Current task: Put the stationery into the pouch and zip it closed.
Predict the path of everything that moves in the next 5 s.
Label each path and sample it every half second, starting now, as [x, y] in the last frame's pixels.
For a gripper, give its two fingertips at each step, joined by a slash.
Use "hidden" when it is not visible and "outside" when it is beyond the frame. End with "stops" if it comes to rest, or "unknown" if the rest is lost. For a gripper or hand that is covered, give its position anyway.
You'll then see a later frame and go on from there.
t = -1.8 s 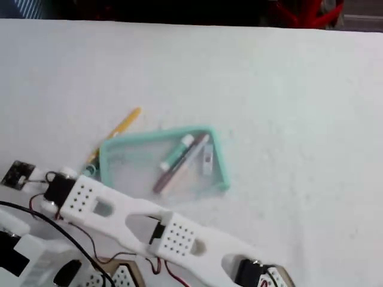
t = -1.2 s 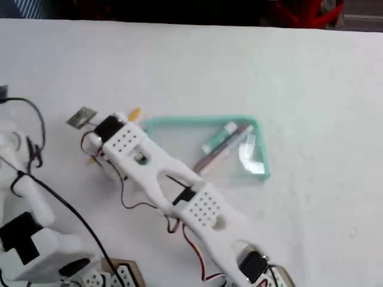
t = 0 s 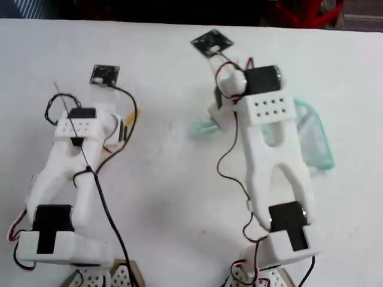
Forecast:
clear pouch with mint trim: [278, 138] [315, 129] [333, 122] [316, 116] [284, 107] [247, 96] [218, 99] [216, 112] [214, 121] stops
left gripper: [114, 136]/[121, 136] [113, 137]/[121, 137] [112, 138]/[120, 138] [112, 138]/[120, 138] [112, 138]/[120, 138] [112, 138]/[120, 138] [112, 138]/[120, 138] [110, 138]/[125, 138] [108, 137]/[128, 138] [107, 133]/[129, 136] [109, 128]/[127, 132]
right gripper: [221, 122]/[227, 120] [277, 111]/[283, 109] [310, 104]/[316, 102] [303, 96]/[309, 94] [278, 83]/[284, 81] [247, 75]/[253, 73] [227, 74]/[233, 72] [216, 95]/[222, 93] [209, 111]/[214, 108] [208, 113]/[214, 110] [212, 110]/[217, 107]

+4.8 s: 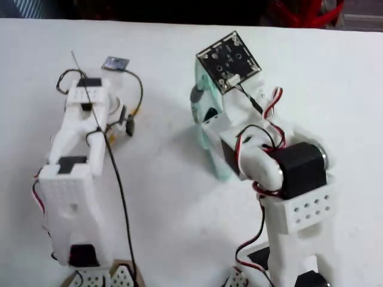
yellow pen: [114, 136] [111, 133] [123, 125] [145, 114] [166, 103] [173, 93] [178, 78] [196, 59] [186, 67] [138, 89] [130, 107]
left gripper: [107, 130]/[130, 135] [112, 124]/[123, 127] [126, 117]/[131, 119] [145, 108]/[151, 110] [164, 99]/[170, 102] [171, 88]/[177, 91] [176, 70]/[184, 72] [195, 41]/[206, 44] [182, 47]/[199, 52] [128, 71]/[149, 78] [120, 88]/[140, 97]
right gripper: [209, 111]/[215, 108] [216, 108]/[221, 106] [222, 106]/[227, 104] [227, 104]/[232, 101] [232, 102]/[238, 99] [231, 103]/[236, 100] [230, 103]/[236, 100] [235, 101]/[241, 99] stops

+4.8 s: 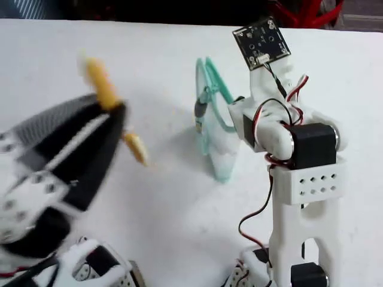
clear pouch with mint trim: [218, 120] [220, 120] [221, 121] [219, 122] [203, 128] [186, 133] [158, 159] [152, 167] [152, 167] [162, 164] [180, 150]
yellow pen: [116, 111] [152, 101] [188, 90] [217, 82] hidden hidden [126, 187] [125, 187] [124, 187] [135, 181] [154, 166]
left gripper: [105, 93]/[126, 102] [142, 81]/[160, 89] [179, 69]/[195, 75] [209, 62]/[223, 68] [213, 78]/[230, 85] [216, 93]/[237, 103] [177, 81]/[195, 87] [72, 125]/[89, 126] [59, 175]/[69, 178] [95, 178]/[101, 181] [113, 152]/[121, 155]
right gripper: [236, 100]/[242, 97] [238, 99]/[244, 96] [240, 98]/[246, 95] [242, 98]/[250, 95] [245, 102]/[261, 98] [248, 107]/[271, 102] [266, 101]/[290, 99] [244, 136]/[267, 132] [233, 163]/[254, 158] stops

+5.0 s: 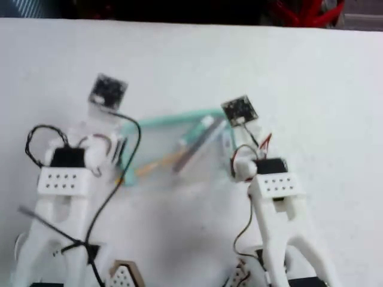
clear pouch with mint trim: [180, 150] [181, 149] [182, 149] [182, 149] [182, 149] [208, 142] [241, 133] [264, 128] [273, 129] [281, 131] [281, 128]
yellow pen: [154, 166] [154, 165] [154, 165] [154, 165] [154, 165] [182, 159] [218, 152] [243, 149] [254, 151] [264, 153] hidden
left gripper: [113, 152]/[121, 155] [70, 145]/[86, 146] [42, 166]/[58, 163] [33, 186]/[48, 179] [31, 190]/[46, 182] [33, 191]/[48, 182] [36, 190]/[51, 181] stops
right gripper: [233, 166]/[253, 161] [218, 167]/[239, 158] [172, 167]/[193, 148] [137, 166]/[158, 140] [126, 163]/[145, 135] [155, 156]/[175, 128] [196, 147]/[217, 121] [226, 142]/[248, 120] [240, 144]/[262, 129] [255, 146]/[276, 137] [259, 141]/[277, 135]

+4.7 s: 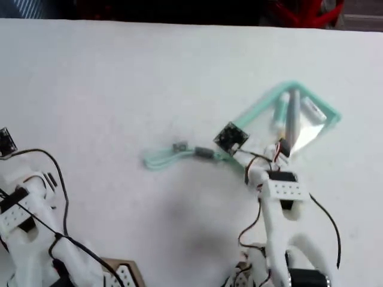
clear pouch with mint trim: [284, 132] [279, 126] [275, 120] [262, 111] [248, 112] [248, 116] [251, 118] [251, 120] [245, 125] [236, 131] [229, 136]
left gripper: [38, 190]/[54, 181] [39, 190]/[54, 182] [39, 190]/[54, 182] [39, 191]/[54, 182] [39, 191]/[54, 182] [59, 161]/[77, 156] [109, 87]/[135, 90] [160, 70]/[184, 73] [170, 77]/[194, 84] [170, 90]/[194, 101] [167, 100]/[193, 115]
right gripper: [261, 146]/[281, 140] [258, 137]/[273, 131] [256, 128]/[266, 122] [251, 111]/[258, 106] [253, 88]/[260, 86] [254, 89]/[261, 87] [261, 91]/[267, 89] [262, 95]/[267, 91] [253, 105]/[257, 100] [241, 116]/[245, 111] [232, 126]/[234, 119]

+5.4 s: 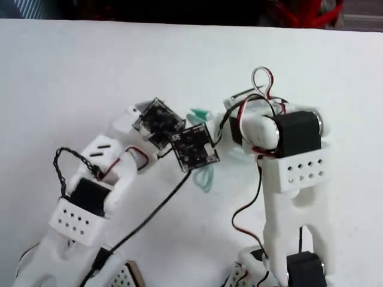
clear pouch with mint trim: [229, 136] [230, 144] [225, 130] [206, 133] [195, 147] [196, 161] [206, 162] [214, 161] [202, 167] [201, 160] [200, 157]
left gripper: [160, 101]/[187, 120] [172, 110]/[193, 130] [128, 123]/[155, 137] [126, 133]/[156, 147] [140, 138]/[168, 157] [145, 141]/[169, 168] [160, 150]/[186, 174] [173, 159]/[180, 176] [168, 161]/[174, 187] [174, 161]/[179, 175] [180, 159]/[183, 167]
right gripper: [232, 128]/[234, 121] [228, 138]/[230, 132] [221, 122]/[224, 115] [197, 127]/[201, 119] [183, 142]/[187, 133] [184, 154]/[186, 144] [180, 150]/[179, 135] [183, 161]/[179, 137] [169, 174]/[165, 151] [175, 173]/[169, 148] [170, 167]/[172, 126]

